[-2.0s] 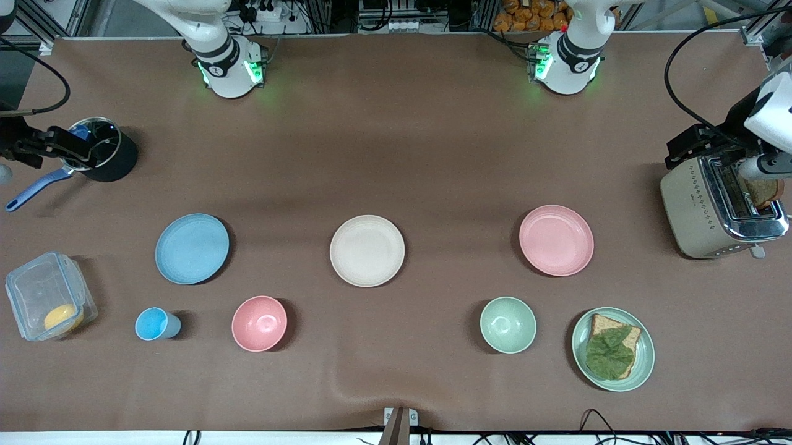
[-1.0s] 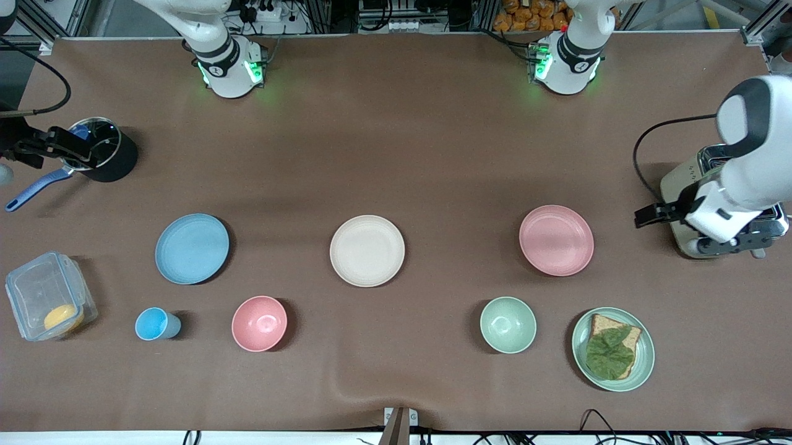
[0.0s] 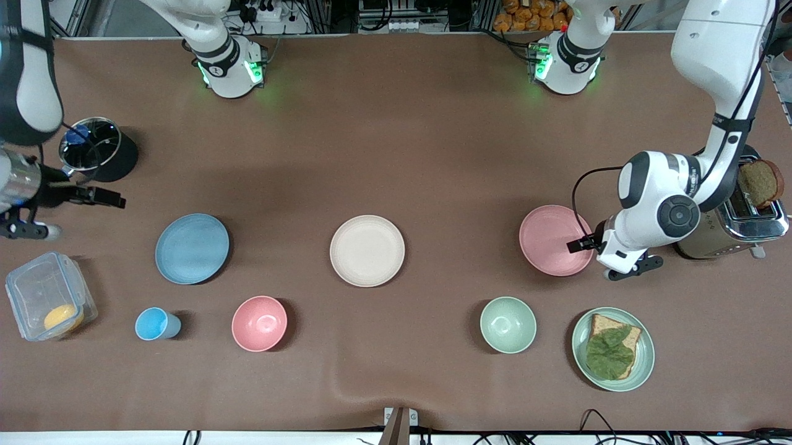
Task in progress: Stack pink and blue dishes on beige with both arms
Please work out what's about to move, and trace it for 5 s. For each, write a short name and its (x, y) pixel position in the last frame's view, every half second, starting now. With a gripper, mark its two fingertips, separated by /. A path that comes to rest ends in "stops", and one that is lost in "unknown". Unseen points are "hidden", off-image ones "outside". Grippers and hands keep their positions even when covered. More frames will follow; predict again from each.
pink plate: (556, 240) (556, 240) (556, 240) (555, 242) (551, 252) (502, 238) (410, 236) (383, 240) (371, 241) (368, 246) (368, 248)
blue plate: (192, 248) (192, 248) (192, 248) (192, 249) (195, 249) (195, 250) (193, 251) (189, 249) (194, 243) (215, 240) (249, 245)
robot's left gripper: (574, 248)/(605, 238) (576, 248)/(606, 239) (579, 248)/(606, 241) (585, 247)/(595, 245) (594, 250)/(595, 250) (539, 231)/(541, 231) (448, 227)/(449, 227) (415, 232)/(417, 231) (400, 232)/(402, 232) (404, 239)/(405, 239) (401, 241)/(402, 240)
robot's right gripper: (85, 200)/(123, 204) (113, 227)/(144, 232) (138, 243)/(167, 248) (154, 239)/(181, 244) (166, 242)/(174, 243) (166, 243)/(169, 243) (158, 242)/(160, 242) (150, 240)/(152, 240) (153, 233)/(155, 234) (180, 227)/(182, 227) (219, 231)/(221, 231)

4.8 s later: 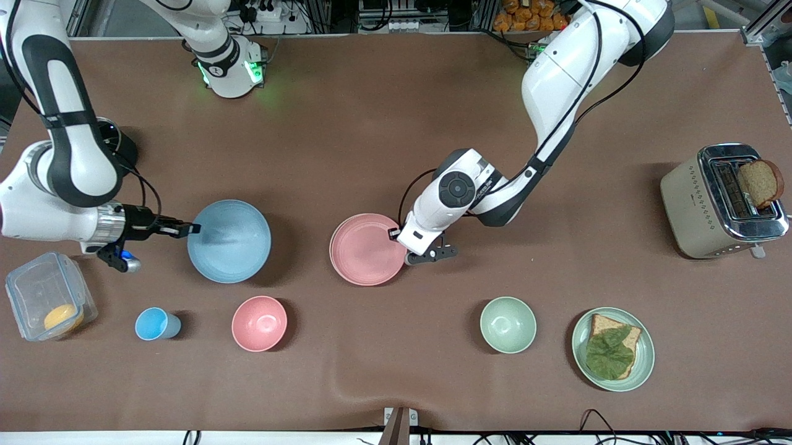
blue plate: (229, 241) (273, 250) (292, 253) (317, 256) (339, 254) (360, 251) (365, 248) stops
robot's left gripper: (402, 241)/(404, 241) (400, 241)/(403, 241) (412, 263)/(434, 257) (527, 263)/(567, 249) (626, 228)/(670, 211) (683, 199)/(733, 191) (675, 190)/(725, 184) (676, 188)/(726, 181) (671, 188)/(721, 180) stops
robot's right gripper: (198, 227)/(199, 228) (243, 233)/(244, 234) (261, 233)/(263, 234) (286, 232)/(287, 233) (321, 229)/(322, 230) (333, 227)/(334, 228) (337, 224)/(339, 225) (329, 221)/(341, 232) (255, 219)/(281, 235) (167, 216)/(198, 224) (121, 190)/(165, 187)

